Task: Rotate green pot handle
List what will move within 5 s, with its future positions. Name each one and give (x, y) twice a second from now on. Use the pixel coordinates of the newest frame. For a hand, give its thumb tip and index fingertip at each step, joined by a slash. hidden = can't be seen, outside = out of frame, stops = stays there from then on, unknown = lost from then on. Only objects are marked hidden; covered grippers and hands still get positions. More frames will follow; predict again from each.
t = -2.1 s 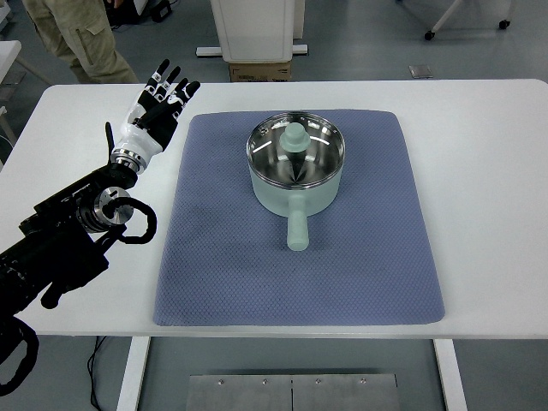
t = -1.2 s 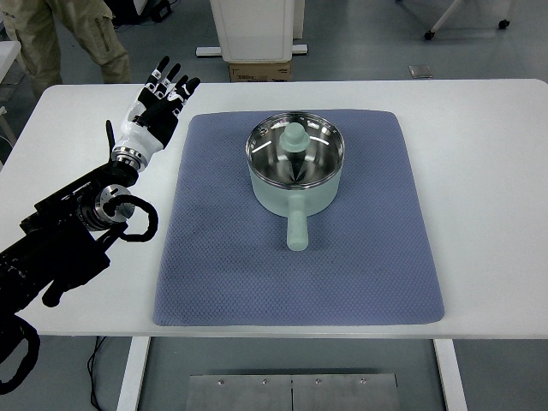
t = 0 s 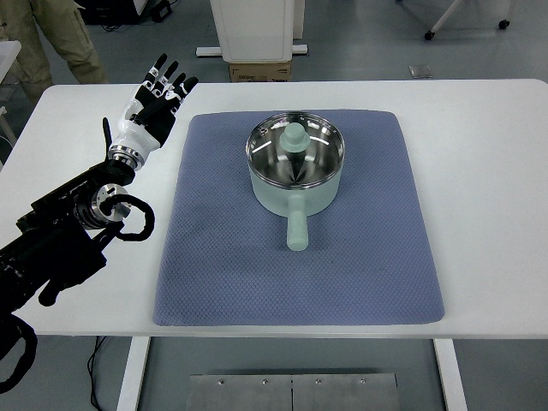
black and white robot hand: (196, 80)/(164, 56) (160, 45)/(117, 6) (169, 33)/(133, 0) (209, 17)/(181, 0) (242, 61)/(255, 1) (255, 114)/(299, 19) (275, 169)/(352, 75) (285, 223)/(388, 163) (276, 263)/(374, 234) (270, 278)/(365, 261) (255, 282)/(345, 276)

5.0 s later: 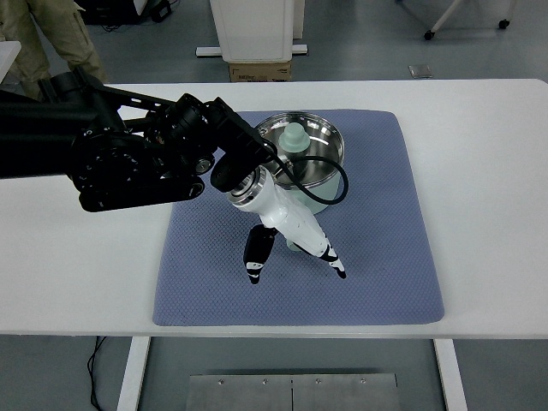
green pot with lid: (295, 170) (294, 170) (289, 168) (283, 166) (277, 162) (273, 158) stops
black and white robot hand: (254, 283)/(344, 277) (238, 281)/(325, 280) (199, 262)/(281, 267) (172, 241)/(251, 249) (146, 220)/(224, 229) (129, 200)/(206, 209) (134, 201)/(211, 210) (178, 228)/(257, 227) (288, 193)/(358, 137) (300, 171)/(356, 100) (298, 84)/(313, 22)

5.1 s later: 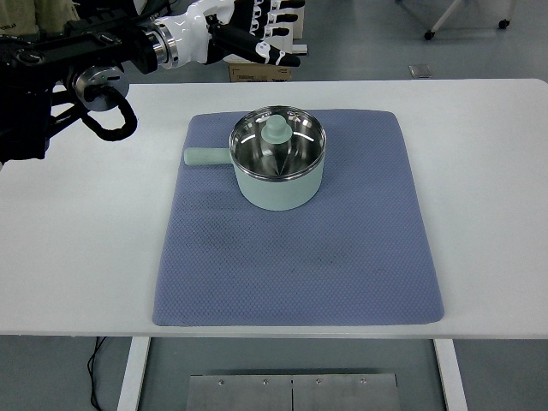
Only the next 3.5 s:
black and white robot hand: (298, 63)/(303, 3) (254, 21)/(234, 0) (208, 26)/(175, 1) (188, 52)/(154, 21) (189, 76)/(156, 54) (188, 87)/(155, 67) (181, 88)/(147, 71) (172, 80)/(138, 64)

